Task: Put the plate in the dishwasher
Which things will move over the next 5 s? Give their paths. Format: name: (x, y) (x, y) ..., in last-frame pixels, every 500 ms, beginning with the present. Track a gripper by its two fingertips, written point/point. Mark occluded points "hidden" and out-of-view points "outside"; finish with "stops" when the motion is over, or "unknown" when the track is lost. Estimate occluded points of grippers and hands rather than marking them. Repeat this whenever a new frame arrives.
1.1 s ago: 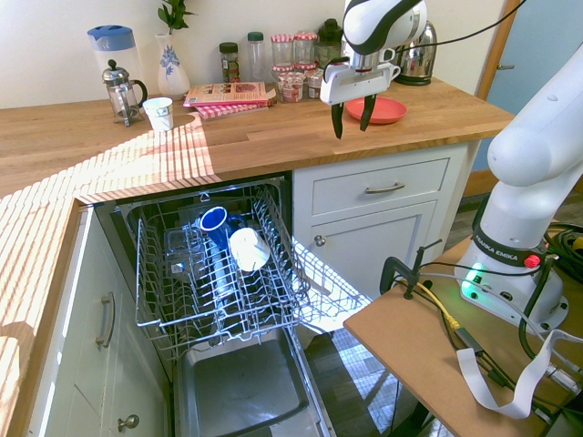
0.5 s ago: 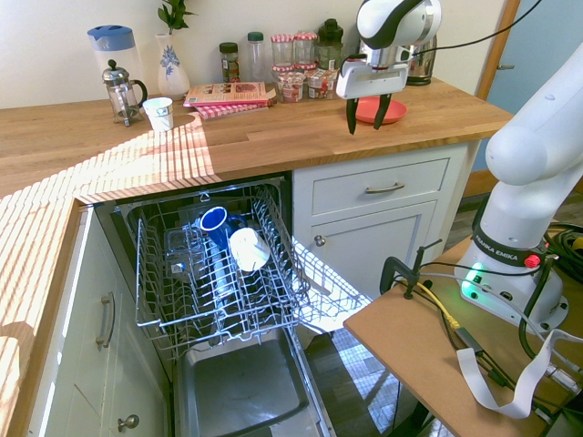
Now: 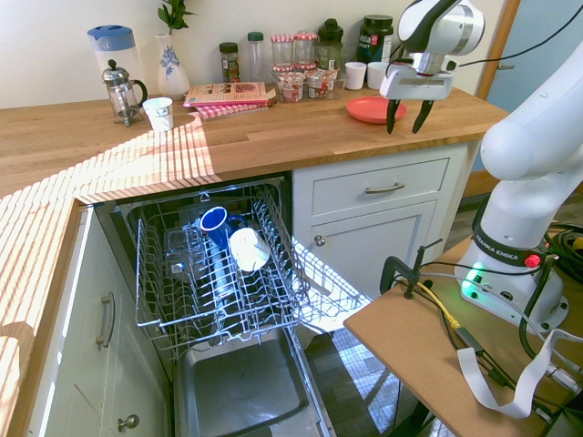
red plate: (376, 110) (376, 110) (371, 109) (365, 109) (358, 108) (350, 108) (344, 112) (323, 94) (280, 51) (200, 134) (198, 240)
gripper: (417, 130)/(393, 130) (429, 116)/(407, 110) (405, 118)/(384, 110) (393, 115)/(372, 107) (392, 116)/(374, 109) (380, 117)/(369, 113) (372, 115)/(368, 114) (372, 94)/(372, 94) (312, 26)/(312, 26) (207, 79)/(207, 80) (183, 203)/(183, 203)

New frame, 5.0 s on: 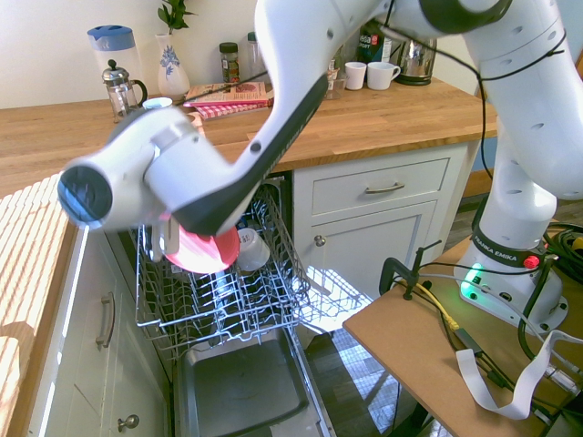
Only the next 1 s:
red plate: (198, 240) (200, 257) (203, 273)
gripper: (183, 203)/(183, 203) (179, 241)/(179, 241) (184, 243)/(184, 243)

